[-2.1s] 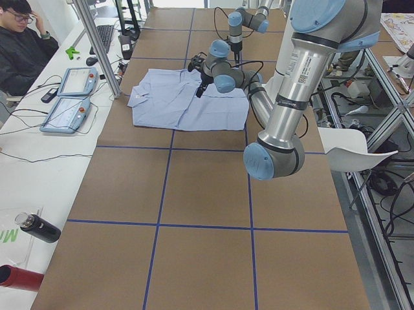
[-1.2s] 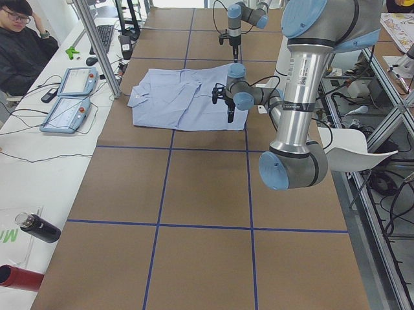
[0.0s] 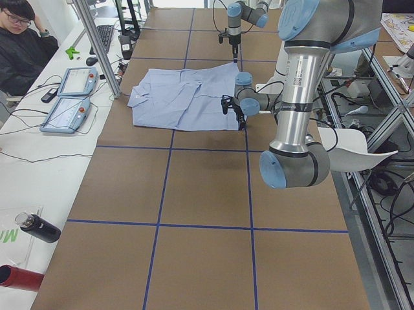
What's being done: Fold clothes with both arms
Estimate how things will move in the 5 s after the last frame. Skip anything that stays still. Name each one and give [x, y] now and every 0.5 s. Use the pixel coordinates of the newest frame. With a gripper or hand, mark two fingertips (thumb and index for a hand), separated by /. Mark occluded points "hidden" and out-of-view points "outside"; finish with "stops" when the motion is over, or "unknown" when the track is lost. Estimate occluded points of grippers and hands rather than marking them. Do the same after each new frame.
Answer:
hand on the right: [34, 20]/[30, 15] [32, 20]/[28, 12] [29, 21]/[26, 11] [25, 25]/[23, 16] [23, 26]/[20, 18] [22, 25]/[18, 19] [21, 26]/[17, 21] [21, 27]/[17, 26] [21, 28]/[17, 30] stops
robot's left gripper: [240, 129]/[238, 120] [240, 131]/[238, 123] [240, 131]/[238, 124] [241, 131]/[239, 125] [240, 130]/[239, 126] [240, 130]/[239, 126] [241, 131]/[240, 126] [241, 129]/[241, 128] [243, 124]/[243, 124] [245, 117]/[245, 117] [245, 117]/[245, 117]

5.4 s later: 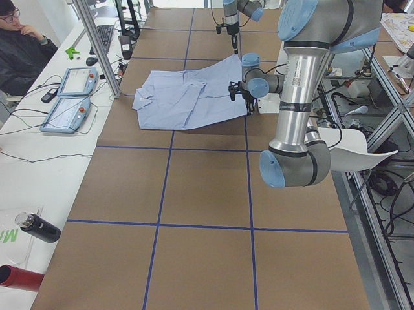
light blue shirt: [193, 96] [194, 98] [195, 99] [194, 101] [188, 102] [183, 102] [180, 102] [178, 101] stops
hand on the right: [22, 28]/[18, 32] [20, 29]/[16, 33] [18, 30]/[13, 35] [15, 31]/[10, 36] [9, 31]/[4, 38] [17, 38]/[15, 45] [36, 50]/[38, 58] [44, 52]/[49, 60] [46, 50]/[51, 59] [49, 51]/[53, 60] [50, 52]/[54, 60]
robot's left gripper: [248, 115]/[248, 115] [258, 114]/[258, 113] [257, 111]/[257, 111] [242, 109]/[242, 108] [223, 109]/[223, 109] [212, 110]/[212, 110] [197, 112]/[197, 111] [183, 114]/[183, 114] [172, 116]/[172, 116] [164, 117]/[164, 117] [161, 122]/[161, 121]
robot's right gripper: [236, 54]/[236, 54] [245, 55]/[245, 55] [239, 56]/[239, 56] [225, 57]/[225, 57] [213, 57]/[213, 57] [197, 55]/[197, 55] [188, 52]/[188, 52] [177, 50]/[177, 50] [168, 52]/[168, 52] [164, 55]/[164, 55] [165, 56]/[165, 56]

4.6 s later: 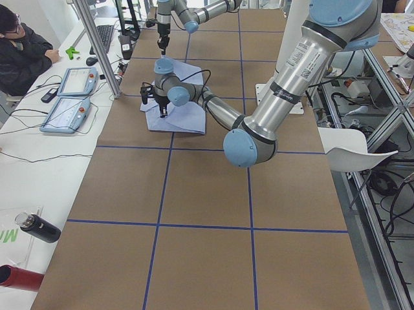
robot's left gripper: [163, 117]/[163, 117] [160, 123]/[160, 122] [159, 125]/[159, 125] [159, 125]/[159, 125] [159, 124]/[159, 124] [159, 125]/[159, 122] [157, 125]/[156, 112] [159, 118]/[157, 104] [160, 116]/[158, 102] stops
robot's right gripper: [164, 55]/[164, 55] [165, 56]/[165, 56] [165, 57]/[165, 57] [165, 57]/[165, 57] [164, 57]/[164, 57] [164, 58]/[164, 57] [163, 57]/[167, 54] [176, 58]/[180, 54] [195, 65]/[198, 61] [200, 72]/[203, 66] [202, 74]/[204, 68]

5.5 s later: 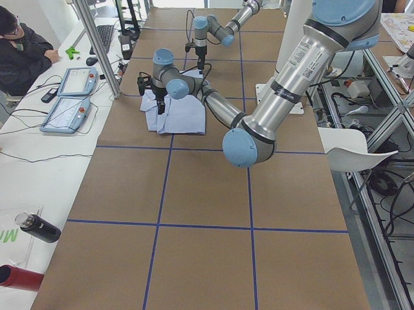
light blue shirt: [175, 103] [175, 103] [182, 97] [192, 89] [203, 86] [215, 82] [224, 79] stops
hand on the right: [50, 52]/[54, 60] [50, 52]/[54, 60] [50, 52]/[54, 60] [50, 52]/[54, 60] [50, 52]/[54, 60] [50, 52]/[54, 60] [44, 47]/[46, 54] [13, 23]/[6, 23] [21, 22]/[15, 19] [29, 20]/[24, 16] [33, 21]/[28, 15]
robot's left gripper: [160, 114]/[158, 100] [160, 114]/[158, 100] [160, 112]/[157, 99] [160, 111]/[158, 97] [161, 110]/[158, 96] [162, 110]/[160, 96] [171, 106]/[169, 92] [202, 103]/[199, 90] [223, 105]/[217, 93] [229, 109]/[223, 99] [228, 112]/[223, 103]
robot's right gripper: [201, 74]/[203, 70] [202, 73]/[202, 72] [206, 68]/[206, 68] [221, 56]/[221, 55] [241, 52]/[241, 52] [257, 52]/[257, 52] [258, 53]/[258, 51] [237, 50]/[237, 47] [225, 47]/[225, 44] [221, 47]/[222, 44] [221, 47]/[222, 44]

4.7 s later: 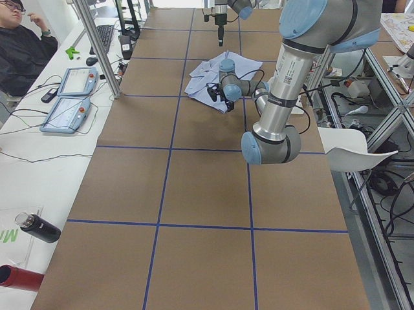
light blue shirt: [224, 79] [224, 79] [224, 79] [224, 79] [224, 79] [224, 79] [224, 79] [223, 79] [222, 80] [219, 82] [215, 85]
robot's left gripper: [229, 111]/[223, 101] [227, 112]/[222, 104] [224, 113]/[219, 105] [224, 113]/[219, 106] [224, 113]/[219, 106] [225, 113]/[220, 106] [226, 113]/[221, 106] [224, 109]/[224, 108] [223, 108]/[223, 108] [213, 109]/[213, 109] [196, 112]/[196, 112]

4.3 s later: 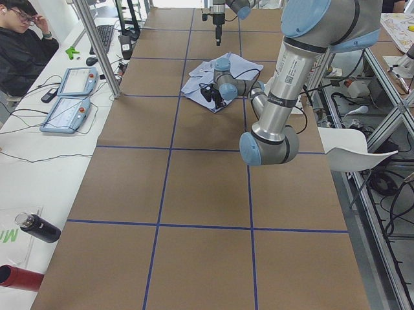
light blue shirt: [221, 81] [217, 84] [212, 86] [207, 88] [202, 89] [198, 89] [195, 90] [193, 91] [190, 92] stops
robot's left gripper: [218, 108]/[218, 108] [203, 111]/[203, 111] [185, 110]/[185, 110] [169, 107]/[169, 106] [161, 102]/[160, 102] [156, 99]/[156, 99] [152, 98]/[152, 98] [148, 97]/[148, 97] [148, 99]/[148, 92] [151, 99]/[152, 85] [164, 100]/[166, 86]
robot's right gripper: [219, 46]/[220, 44] [218, 46]/[219, 43] [217, 45]/[218, 43] [217, 45]/[218, 42] [216, 45]/[217, 42] [215, 45]/[217, 42] [215, 45]/[216, 42] [215, 45]/[216, 42] [215, 45]/[216, 42] [212, 50]/[212, 47] [208, 61]/[207, 55]

